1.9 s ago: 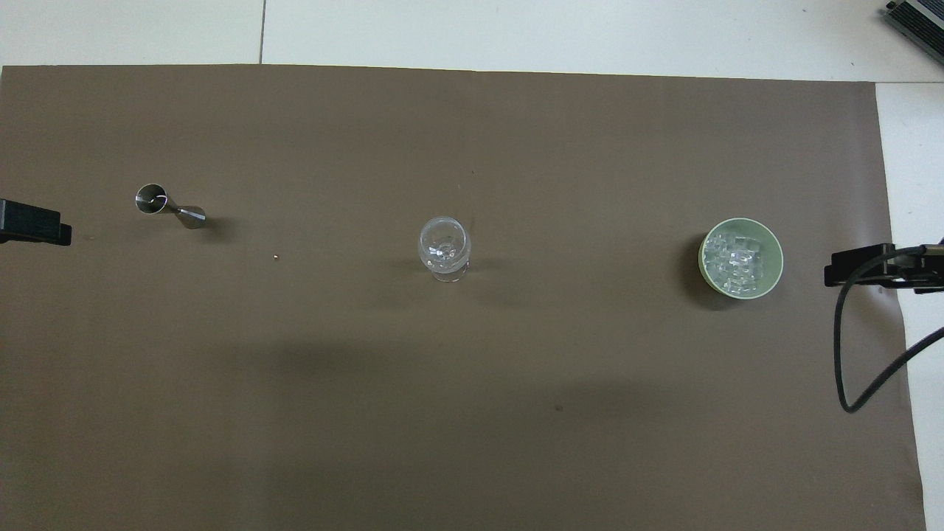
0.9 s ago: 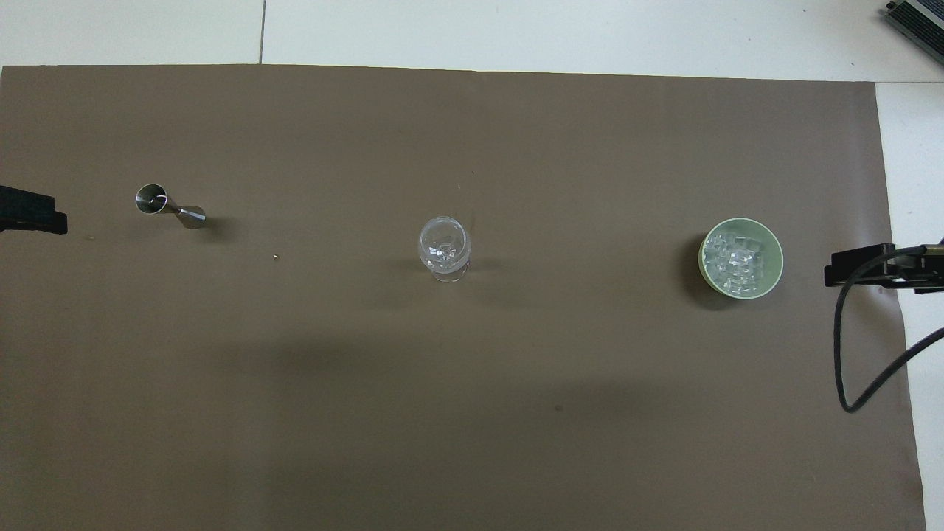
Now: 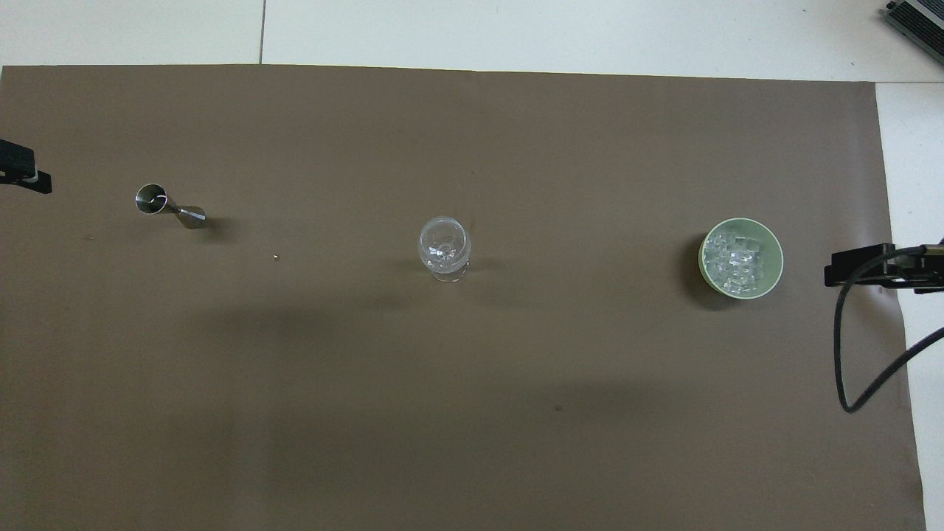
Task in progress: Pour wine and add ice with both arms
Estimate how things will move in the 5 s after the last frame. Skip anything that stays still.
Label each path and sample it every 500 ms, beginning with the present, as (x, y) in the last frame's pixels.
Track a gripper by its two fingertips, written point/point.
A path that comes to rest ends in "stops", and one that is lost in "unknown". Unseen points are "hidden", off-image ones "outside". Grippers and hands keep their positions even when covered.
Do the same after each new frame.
robot's left gripper: (40, 173)/outside (55, 140)/(18, 197) (63, 120)/(54, 187) (66, 112)/(72, 177) (93, 127)/(100, 186) (104, 152)/(111, 207) (142, 176)/(151, 227) (152, 188)/(166, 235) (161, 195)/(179, 243) (156, 194)/(178, 240) (158, 191)/(183, 235)

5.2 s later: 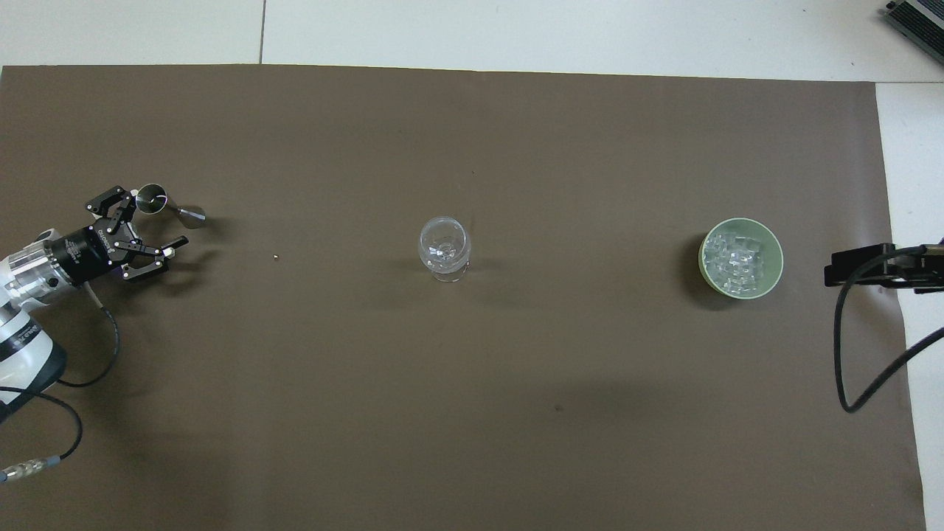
steel jigger: (170, 207) (170, 207) (170, 207) (170, 207) (170, 207) (170, 207) (165, 204) (153, 192) (192, 157) (239, 144) (317, 151)
robot's left gripper: (158, 192)/(184, 236) (158, 194)/(187, 236) (162, 188)/(191, 229) (167, 191)/(192, 226) (164, 193)/(187, 223) (169, 194)/(186, 218) (174, 201)/(182, 211) (159, 186)/(167, 196) (193, 151)/(201, 163) (290, 137)/(299, 150) (366, 164)/(374, 177)

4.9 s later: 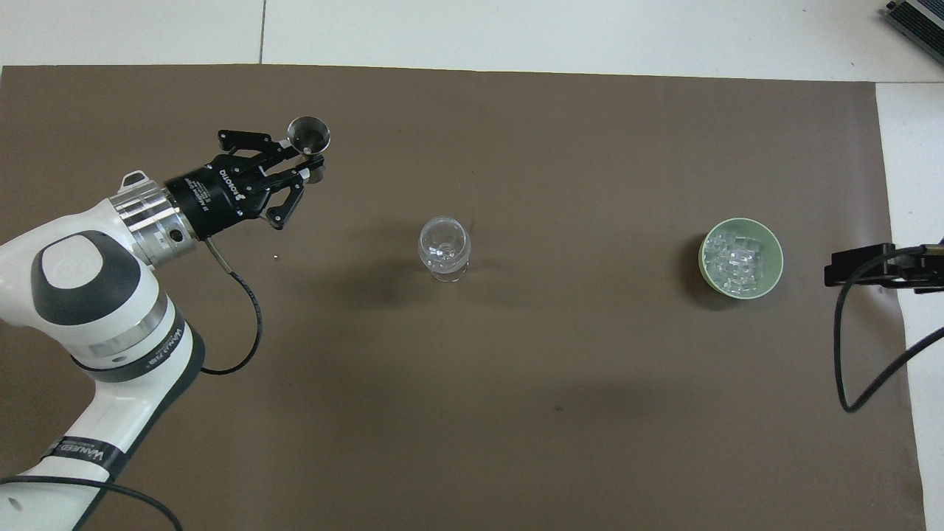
steel jigger: (308, 148) (384, 177) (403, 210) (403, 218) (398, 217) (397, 221) (394, 222) (392, 216) (390, 205) (391, 199) (401, 203)
robot's left gripper: (359, 160)/(367, 173) (393, 189)/(399, 203) (389, 192)/(393, 206) (397, 202)/(400, 215) (394, 203)/(395, 215) (391, 207)/(391, 218) (392, 207)/(391, 219) (394, 204)/(392, 215) (389, 190)/(387, 201) (395, 187)/(392, 198) (401, 189)/(397, 199)

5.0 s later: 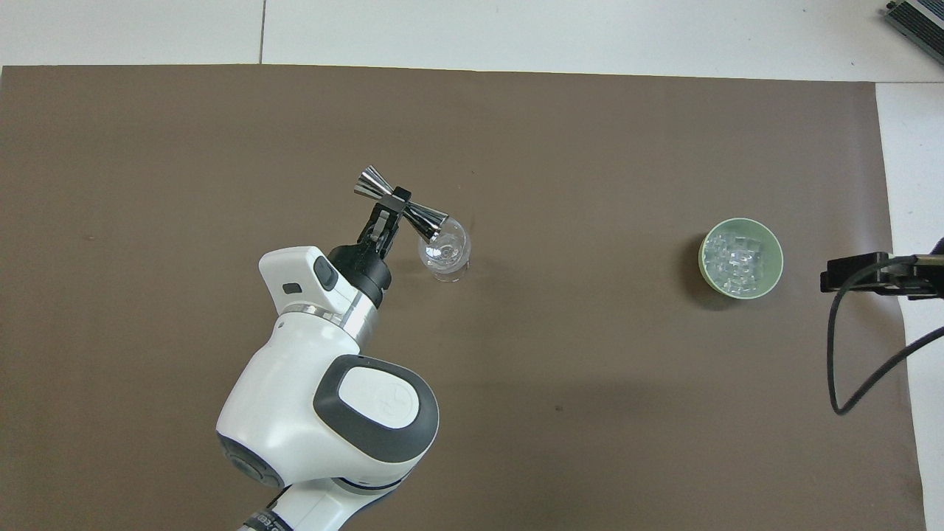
steel jigger: (401, 204) (397, 202) (369, 196) (322, 193) (215, 183) (175, 185) (171, 199) (174, 210) (168, 215) stops
robot's left gripper: (401, 189)/(397, 200) (396, 189)/(393, 200) (361, 177)/(363, 190) (287, 175)/(294, 187) (209, 171)/(221, 181) (164, 178)/(177, 186) (163, 193)/(175, 199) (175, 205)/(185, 209) (158, 204)/(185, 216) (140, 218)/(187, 235) (135, 231)/(189, 248)
robot's right gripper: (906, 290)/(827, 282) (907, 292)/(827, 284) (907, 292)/(827, 284) (907, 292)/(827, 285) (905, 294)/(826, 286) (875, 279)/(801, 274) (826, 264)/(763, 273) (791, 238)/(738, 254) (776, 237)/(725, 254) (762, 240)/(718, 255) (747, 247)/(719, 256)

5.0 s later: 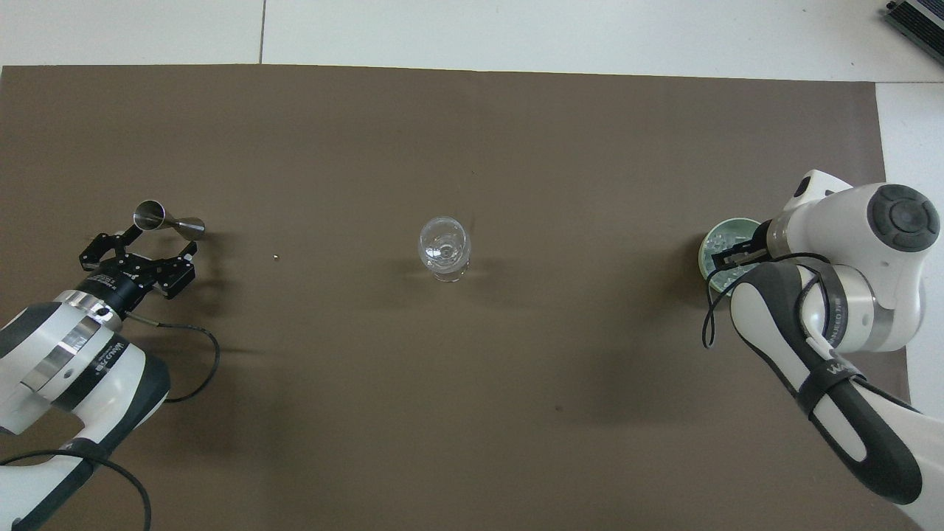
clear ice cube: (727, 261) (727, 261) (740, 254) (740, 247) (692, 228) (574, 218) (482, 228) (438, 235) (434, 242) stops
robot's left gripper: (134, 231)/(189, 248) (121, 231)/(180, 254) (83, 210)/(147, 238) (53, 188)/(117, 226) (17, 156)/(77, 205) outside/(40, 188) outside/(14, 166) (7, 103)/outside (52, 119)/outside (73, 172)/outside (84, 223)/outside
robot's right gripper: (746, 247)/(720, 256) (739, 249)/(726, 254) (752, 243)/(738, 246) (749, 228)/(734, 229) (673, 213)/(657, 209) (564, 201)/(549, 195) (472, 216)/(455, 210) (462, 216)/(446, 211) (459, 220)/(443, 216) (456, 221)/(441, 216) (470, 224)/(428, 212)

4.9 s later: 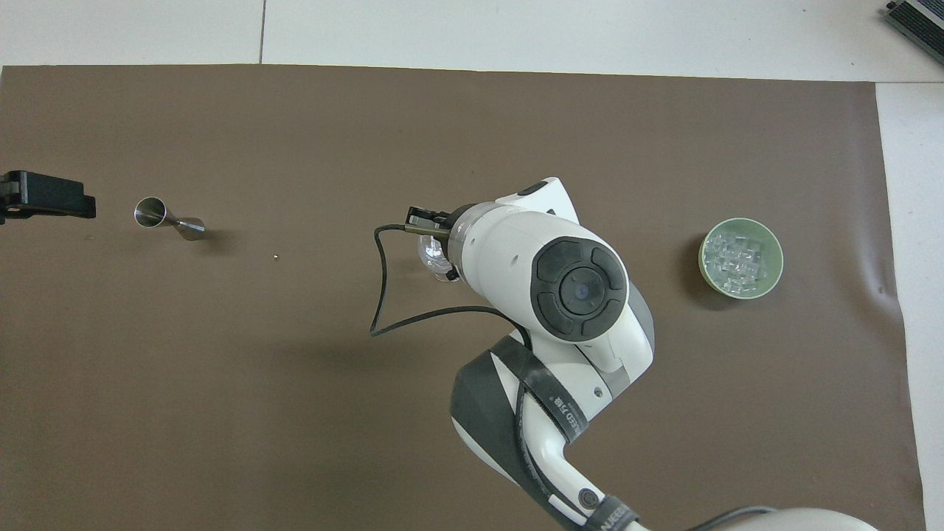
robot's left gripper: (84, 215)/outside (83, 229)/outside (48, 235)/outside stops
robot's right gripper: (465, 223)/(432, 214) (496, 218)/(437, 200) (605, 199)/(545, 173) (714, 205)/(649, 179) (814, 219)/(742, 201) (897, 243)/(816, 230) (900, 241)/(819, 227) (917, 273)/(835, 260) (925, 275)/(843, 263) (922, 272)/(841, 260) (924, 259)/(843, 247)

